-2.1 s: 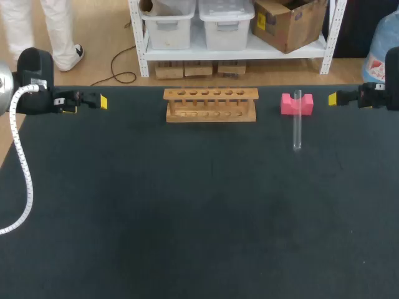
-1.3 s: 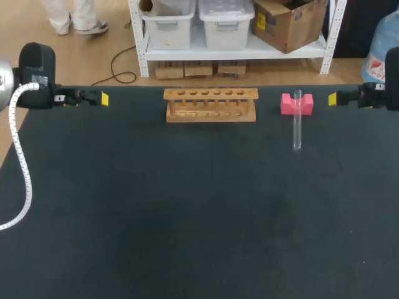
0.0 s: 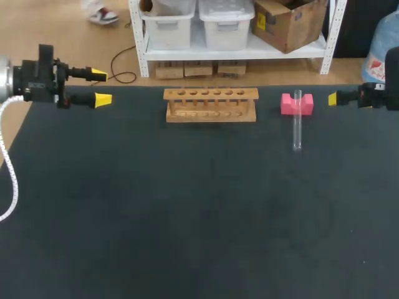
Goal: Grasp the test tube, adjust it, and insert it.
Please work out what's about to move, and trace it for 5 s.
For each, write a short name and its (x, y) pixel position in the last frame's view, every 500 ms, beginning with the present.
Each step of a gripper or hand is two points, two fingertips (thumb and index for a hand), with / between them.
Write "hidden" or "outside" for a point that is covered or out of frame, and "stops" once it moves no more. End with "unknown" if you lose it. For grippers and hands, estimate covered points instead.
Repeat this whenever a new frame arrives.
robot's left gripper: (107, 78)/(110, 97) (119, 76)/(121, 95) stops
robot's right gripper: (331, 101)/(359, 103) (331, 101)/(359, 103) (331, 103)/(359, 105) (323, 104)/(353, 99) (305, 108)/(337, 102) (292, 116)/(325, 109) (284, 123)/(318, 116) (282, 124)/(316, 119) (283, 126)/(316, 124) (288, 128)/(306, 127) (293, 127)/(302, 126)

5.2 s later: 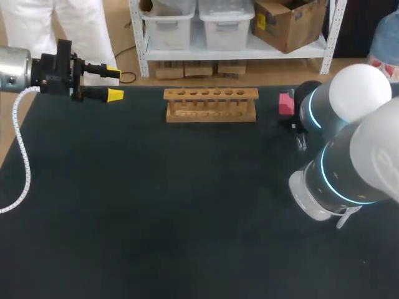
clear glass test tube: (297, 120) (298, 117) (293, 108) (271, 100) (249, 98) (241, 101) (238, 102) (238, 101) (238, 100) (240, 97) (245, 91)
robot's right gripper: (294, 127)/(302, 126) (297, 124)/(304, 124) (291, 113)/(299, 113) (266, 103)/(274, 102) (245, 107)/(253, 106) (238, 108)/(246, 107) (235, 110)/(242, 109) (234, 113)/(242, 112) (235, 112)/(242, 111) (237, 110)/(244, 109) (243, 102)/(250, 101)

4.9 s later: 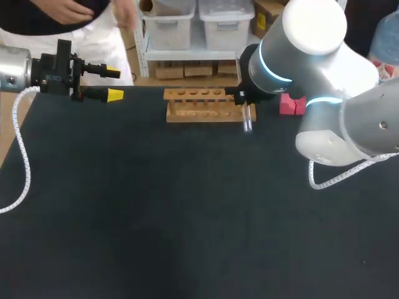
clear glass test tube: (244, 92) (249, 89) (249, 89) (249, 91) (249, 92) (249, 92) (245, 93) (241, 95) (236, 98) (233, 100) (233, 103)
hand on the left: (93, 12)/(91, 18) (204, 32)/(209, 56) (247, 78)/(249, 111) (245, 70)/(244, 112) (187, 27)/(190, 57) (57, 9)/(63, 25) outside outside outside outside outside
hand on the right: (121, 25)/(129, 32) (167, 34)/(175, 40) (182, 35)/(189, 40) (181, 32)/(187, 38) (165, 28)/(171, 39) (72, 14)/(80, 21) outside outside outside outside outside
robot's right gripper: (241, 103)/(248, 102) (245, 100)/(253, 99) (245, 99)/(253, 98) (245, 99)/(253, 99) (246, 99)/(253, 99) (245, 99)/(253, 99) (247, 100)/(254, 99) (238, 104)/(246, 103) (234, 107)/(241, 106) (231, 109)/(239, 108) (230, 113)/(238, 112)

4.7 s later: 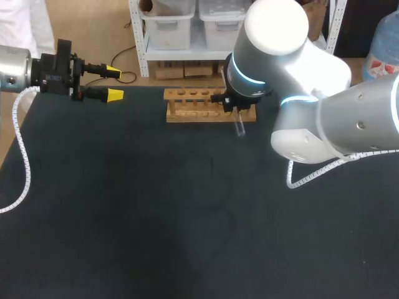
clear glass test tube: (233, 102) (233, 104) (240, 96) (247, 87) (251, 87) (253, 88) (253, 89) (252, 90) (250, 92) (240, 98) (236, 99)
hand on the left: outside outside outside (77, 5)/(70, 11) (142, 15)/(144, 33) (218, 52)/(221, 86) (249, 74)/(253, 116) (206, 62)/(206, 104) (55, 32)/(52, 49) outside outside
hand on the right: outside outside outside (73, 6)/(75, 13) (142, 19)/(147, 25) outside outside outside (131, 31)/(139, 39) outside outside
robot's right gripper: (231, 111)/(239, 110) (230, 114)/(238, 113) (231, 110)/(238, 109) (244, 99)/(252, 99) (249, 97)/(257, 97) (249, 98)/(257, 97) (249, 98)/(258, 98) (249, 98)/(258, 97) (247, 100)/(255, 99) (236, 108)/(244, 107) (233, 108)/(241, 107)

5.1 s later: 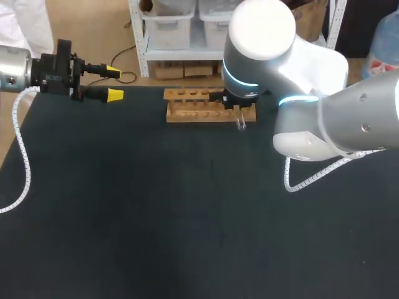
clear glass test tube: (235, 98) (233, 100) (232, 103) (233, 100) (244, 85) (250, 82) (251, 82) (251, 82) (251, 82) (250, 76) (246, 62)
robot's right gripper: (233, 107)/(241, 107) (231, 110)/(239, 110) (230, 114)/(237, 113) (230, 114)/(237, 113) (241, 97)/(249, 97) (248, 93)/(257, 92) (248, 93)/(257, 93) (248, 93)/(257, 93) (248, 93)/(257, 92) (248, 87)/(256, 87) (243, 72)/(252, 72)

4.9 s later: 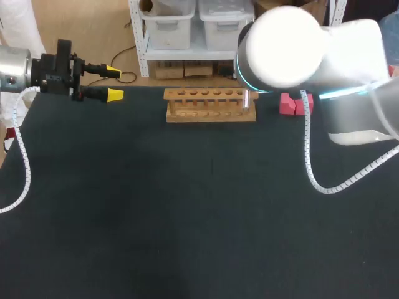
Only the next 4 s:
clear glass test tube: (247, 64) (243, 53) (237, 47) (235, 50) (233, 52) (233, 53) (231, 56) (229, 65) (229, 73)
robot's right gripper: (243, 74)/(252, 75) (235, 65)/(244, 65) (229, 56)/(238, 56) (229, 58)/(238, 58) (229, 59)/(237, 59) (228, 61)/(236, 61) (226, 65)/(234, 65) (225, 75)/(233, 76) (225, 83)/(232, 84)

